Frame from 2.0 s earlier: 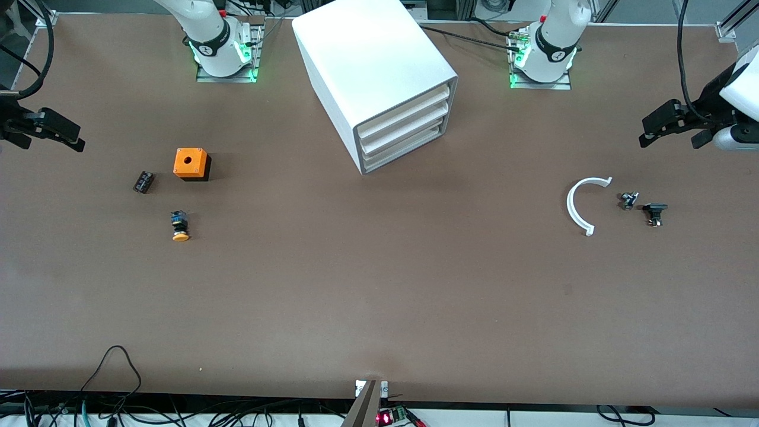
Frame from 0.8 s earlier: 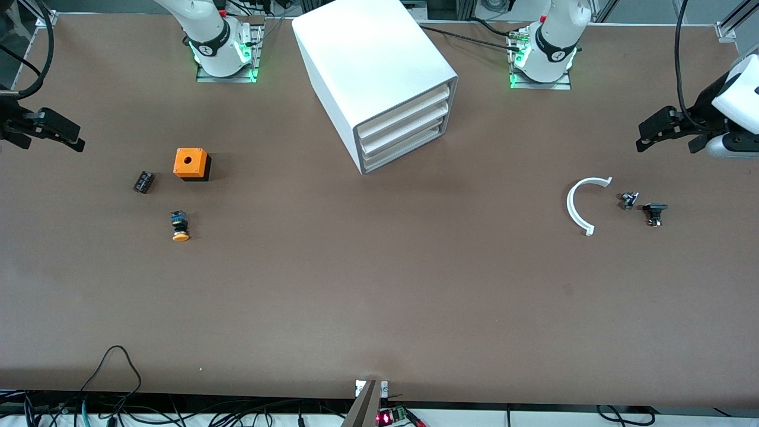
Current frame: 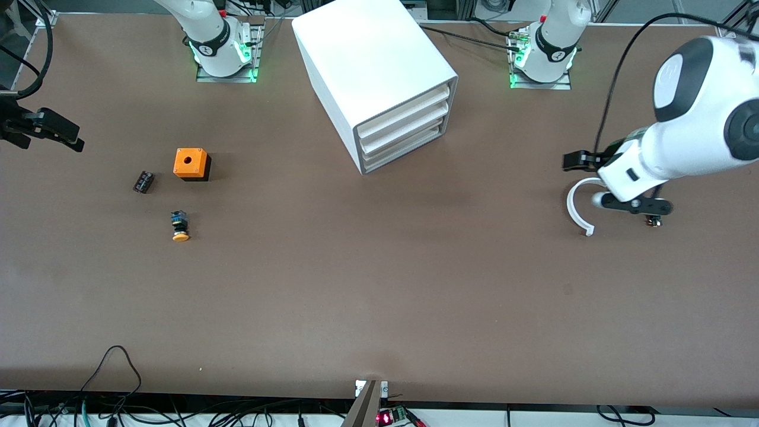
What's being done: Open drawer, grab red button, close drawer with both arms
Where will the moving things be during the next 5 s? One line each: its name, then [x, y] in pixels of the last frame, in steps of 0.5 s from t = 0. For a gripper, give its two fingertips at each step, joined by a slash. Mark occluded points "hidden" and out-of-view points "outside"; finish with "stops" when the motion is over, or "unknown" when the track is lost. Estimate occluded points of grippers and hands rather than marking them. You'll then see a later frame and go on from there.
white drawer: [388, 95] [388, 95] [388, 95] [388, 95] [398, 111] [420, 145] stops
robot's left gripper: [566, 166]/[606, 171] [483, 161]/[506, 165] [429, 128]/[446, 134] [415, 114]/[428, 120] [429, 134]/[433, 135] [452, 164]/[455, 166] [463, 182]/[476, 186] [530, 204]/[546, 210] [609, 181]/[641, 194] [653, 138]/[702, 144] [657, 114]/[707, 110]
robot's right gripper: [29, 144]/[79, 147] [29, 144]/[79, 147] [29, 144]/[79, 147] [29, 144]/[79, 147] [29, 144]/[79, 147] [29, 144]/[79, 147] [29, 144]/[79, 147] [29, 144]/[79, 147] [33, 146]/[82, 149] [87, 168]/[133, 167] [148, 173]/[188, 167]

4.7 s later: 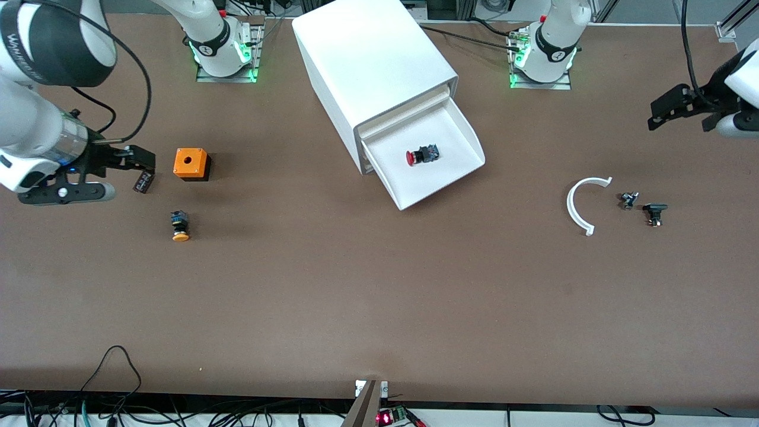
robot's left gripper: [651, 125]/[701, 126] [658, 115]/[707, 109] stops
robot's right gripper: [106, 172]/[151, 170] [166, 178]/[204, 170] [271, 197]/[308, 180] [362, 195]/[387, 163] [409, 184]/[414, 150] [412, 185]/[412, 153] [416, 179]/[413, 148] [414, 174]/[411, 143] [419, 170]/[415, 140] [420, 166]/[417, 145] [419, 163]/[417, 150]

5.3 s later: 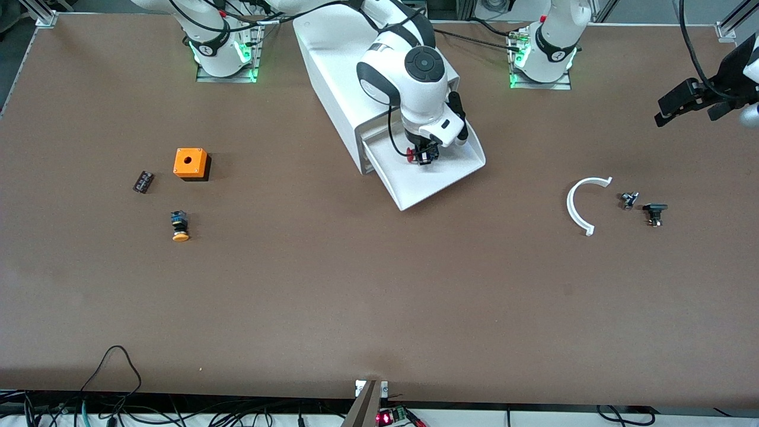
white drawer: [421, 149] [421, 149] [421, 149] [421, 149] [421, 149] [421, 149] [413, 137] [397, 111] [389, 97] stops
red push button: [422, 154] [430, 153] [418, 170] [345, 223] [282, 235] [238, 238] [225, 227] [223, 218] [224, 213] stops
robot's left gripper: [659, 122]/[708, 117] [664, 129]/[713, 123] [658, 142]/[704, 134] [586, 190]/[621, 175] [496, 213]/[522, 195] [463, 211]/[488, 194] [433, 185]/[460, 172] [415, 154]/[445, 145] [407, 139]/[437, 132] [424, 159]/[454, 148] [490, 177]/[524, 165]
robot's right gripper: [420, 164]/[418, 151] [429, 163]/[427, 150] [412, 181]/[415, 167] [332, 230]/[345, 218] [268, 248]/[285, 243] [225, 236]/[240, 234] [219, 221]/[234, 221] [214, 215]/[227, 215] [216, 211]/[232, 211] [187, 213]/[221, 213] [142, 198]/[184, 200]

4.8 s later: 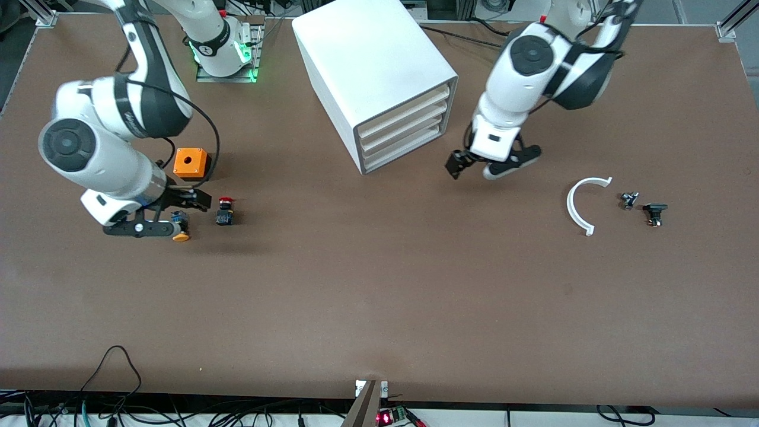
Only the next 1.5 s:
robot's left gripper: [452, 175]/[482, 162] [545, 165]/[586, 155] [639, 137]/[688, 134] [640, 132]/[691, 131]
robot's right gripper: [164, 207]/[203, 209] [116, 194]/[161, 198] [40, 176]/[87, 183] [41, 155]/[87, 162]

